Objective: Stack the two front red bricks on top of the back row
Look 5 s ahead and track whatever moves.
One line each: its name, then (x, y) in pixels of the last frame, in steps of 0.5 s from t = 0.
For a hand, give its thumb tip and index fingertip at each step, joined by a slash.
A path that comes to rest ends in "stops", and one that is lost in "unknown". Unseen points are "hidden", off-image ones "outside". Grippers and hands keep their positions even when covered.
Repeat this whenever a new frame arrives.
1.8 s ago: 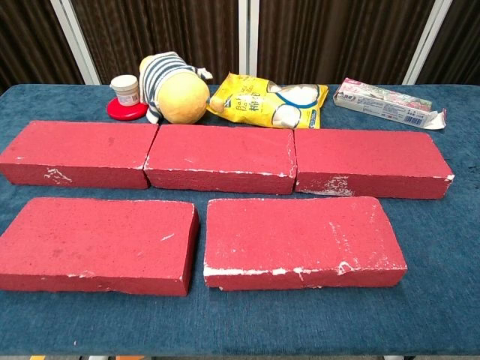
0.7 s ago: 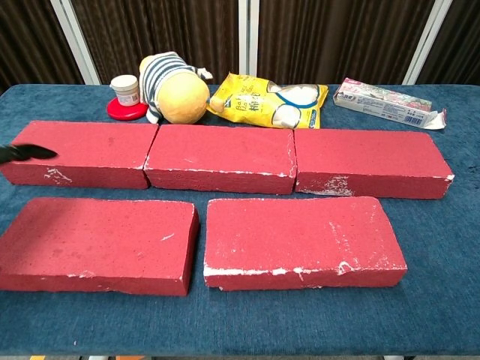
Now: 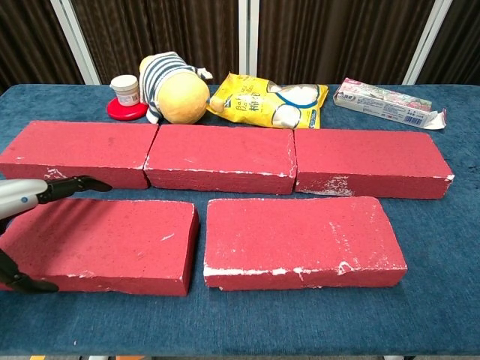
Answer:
red brick: (91, 246) (91, 246) (91, 246) (81, 226) (78, 174) (103, 131) (128, 133) stops
left robot hand: (58, 289)/(112, 188) (70, 289)/(126, 193) (78, 288)/(135, 195) (66, 266)/(120, 173) (61, 211)/(111, 123) (96, 159)/(139, 90) (121, 156)/(161, 96) (124, 154)/(165, 97) (123, 154)/(163, 99) stops

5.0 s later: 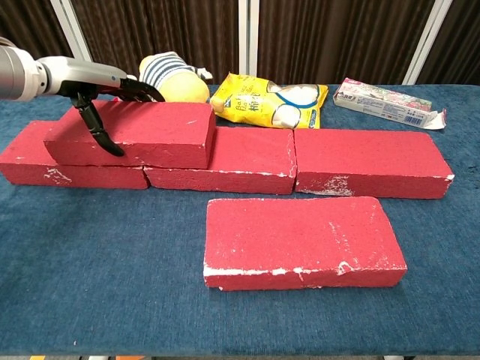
left robot hand: (123, 155)/(164, 101) (122, 155)/(163, 102) (121, 154)/(162, 100) (123, 157)/(163, 104) (121, 157)/(162, 102) (121, 156)/(162, 101) (120, 155)/(162, 101) (118, 156)/(161, 101) (118, 155)/(161, 101) (119, 153)/(161, 99) (117, 148)/(160, 92)

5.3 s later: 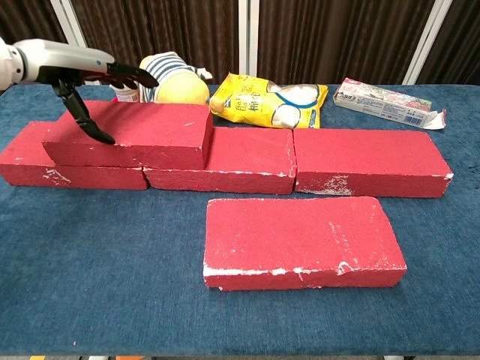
red brick with chipped white edge: (301, 244) (301, 244) (301, 244) (301, 244) (301, 244) (301, 244) (301, 244) (299, 242) (299, 241) (312, 191) (335, 112)
left robot hand: (114, 142)/(158, 85) (35, 106)/(68, 26) outside outside outside outside outside outside outside outside outside
right robot hand: outside outside outside (432, 241)/(356, 130) (360, 266)/(287, 172) (335, 283)/(264, 192) (320, 285)/(259, 198) (314, 283)/(262, 196) (310, 282)/(261, 189) (321, 229)/(274, 138) (341, 147)/(297, 59)

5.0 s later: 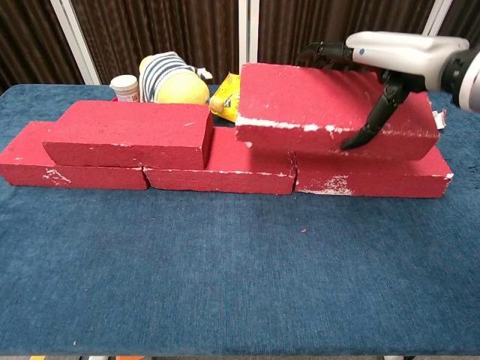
red brick with chipped white edge: (335, 112) (334, 109) (302, 127) (297, 130) (292, 134) (288, 135) (286, 136) stops
right robot hand: (341, 147)/(297, 59) (340, 137)/(295, 63) (312, 152)/(267, 83) (306, 155)/(263, 88) (300, 158)/(259, 92) (297, 159)/(256, 94) (294, 160)/(254, 94) (291, 162)/(252, 97) (291, 163)/(252, 99) (318, 151)/(278, 77) (433, 103)/(397, 0)

